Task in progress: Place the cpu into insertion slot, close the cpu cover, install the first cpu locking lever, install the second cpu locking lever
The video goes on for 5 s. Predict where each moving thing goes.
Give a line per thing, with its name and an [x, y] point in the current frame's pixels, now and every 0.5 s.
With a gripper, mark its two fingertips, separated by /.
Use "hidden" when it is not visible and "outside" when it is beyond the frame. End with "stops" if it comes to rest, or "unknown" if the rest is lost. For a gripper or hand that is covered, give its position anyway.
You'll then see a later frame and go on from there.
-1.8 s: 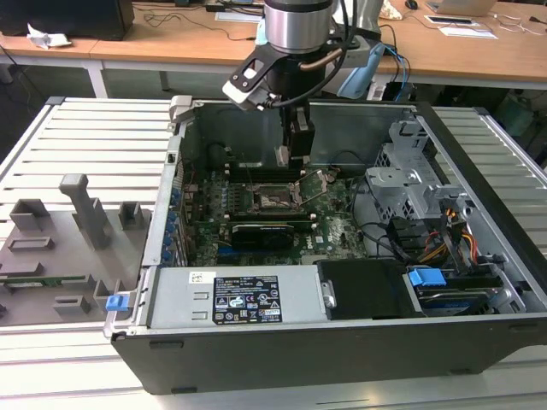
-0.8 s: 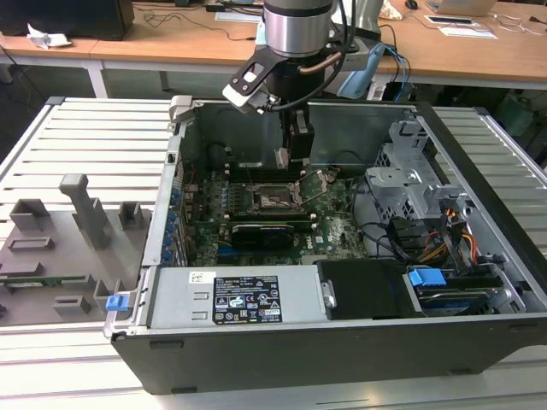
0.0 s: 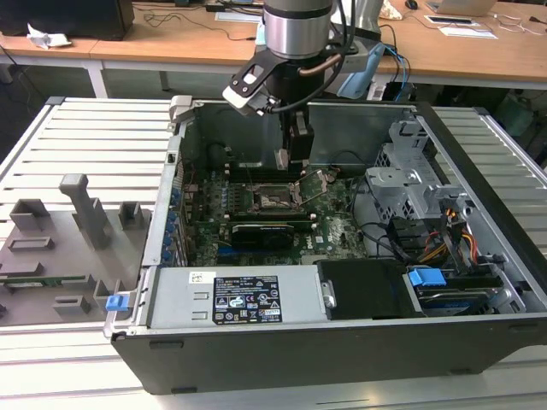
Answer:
silver CPU chip: [291, 159] [290, 160] [290, 161] [290, 163] [290, 164] [289, 165] [289, 167] stops
gripper: [295, 172]/[290, 153] [295, 173]/[290, 154] [294, 174]/[290, 155] [294, 175]/[289, 157] [294, 177]/[289, 158] [294, 178]/[289, 159] [293, 179]/[289, 160] stops

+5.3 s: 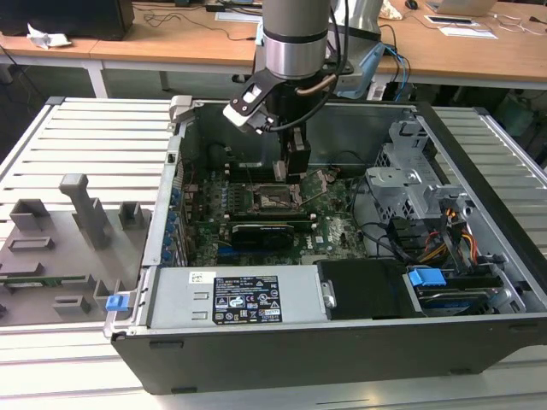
silver CPU chip: [288, 171] [288, 172] [288, 174] [287, 175] [287, 177] [287, 178] [286, 179] [286, 181] stops
gripper: [293, 184]/[288, 165] [292, 186]/[288, 167] [292, 187]/[287, 168] [292, 188]/[287, 169] [292, 189]/[287, 171] [291, 191]/[287, 172] [290, 193]/[286, 174] [289, 194]/[285, 176] stops

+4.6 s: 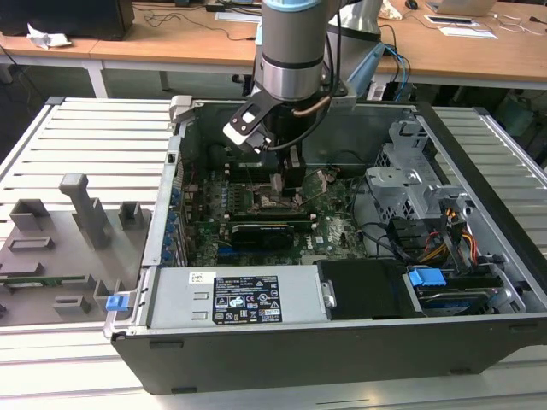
silver CPU chip: [285, 183] [284, 184] [283, 185] [282, 186] [279, 189] [279, 189] [279, 189] [278, 190] stops
gripper: [289, 196]/[285, 177] [288, 198]/[284, 179] [287, 198]/[283, 179] [285, 198]/[282, 180] [283, 201]/[279, 183] [282, 201]/[278, 183] [281, 201]/[278, 183] [281, 202]/[278, 184] [280, 203]/[277, 185] stops

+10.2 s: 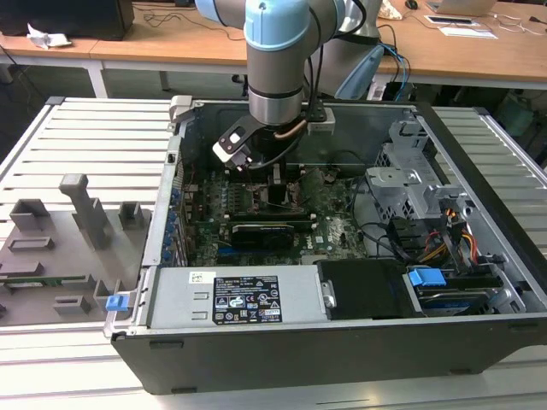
gripper: [275, 208]/[274, 191] [276, 209]/[274, 191] [276, 209]/[274, 189] [277, 209]/[275, 188] [277, 207]/[275, 186] [277, 204]/[275, 183] [277, 202]/[276, 182] [277, 196]/[276, 186] [277, 190]/[277, 190] stops

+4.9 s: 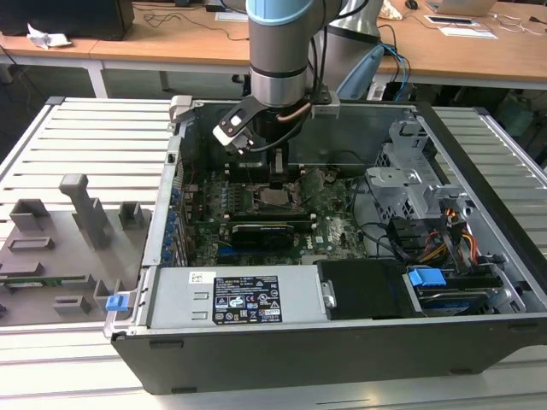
gripper: [277, 189]/[277, 189] [277, 186]/[277, 185] [277, 183]/[277, 183] [277, 181]/[277, 181] [278, 180]/[278, 180] [278, 177]/[278, 177] [279, 177]/[279, 176] [284, 175]/[284, 175] [290, 175]/[290, 174] [297, 173]/[297, 173] [300, 170]/[300, 170]

